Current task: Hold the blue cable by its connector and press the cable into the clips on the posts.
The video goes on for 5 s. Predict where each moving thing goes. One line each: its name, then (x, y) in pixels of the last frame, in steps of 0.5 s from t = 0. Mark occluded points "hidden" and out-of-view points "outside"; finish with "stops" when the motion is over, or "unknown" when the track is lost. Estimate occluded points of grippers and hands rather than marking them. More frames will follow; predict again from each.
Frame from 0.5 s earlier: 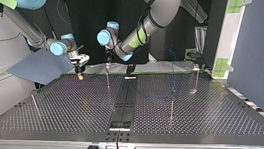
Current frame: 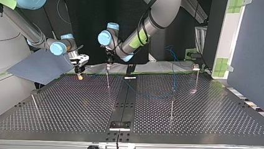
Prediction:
blue cable: (149, 97) (149, 97) (149, 96) (149, 96) (149, 96) (149, 96) (149, 96) (149, 95) (148, 90) (147, 86) (146, 83)
robot's left gripper: (109, 67) (110, 67) (109, 63) (108, 64) (108, 63) (111, 63) (116, 60) (126, 53) (131, 46) (139, 38) (142, 34)
robot's right gripper: (83, 76) (83, 76) (81, 75) (81, 75) (81, 75) (80, 75) (80, 75) (79, 75) (74, 76) (65, 83) (64, 84)

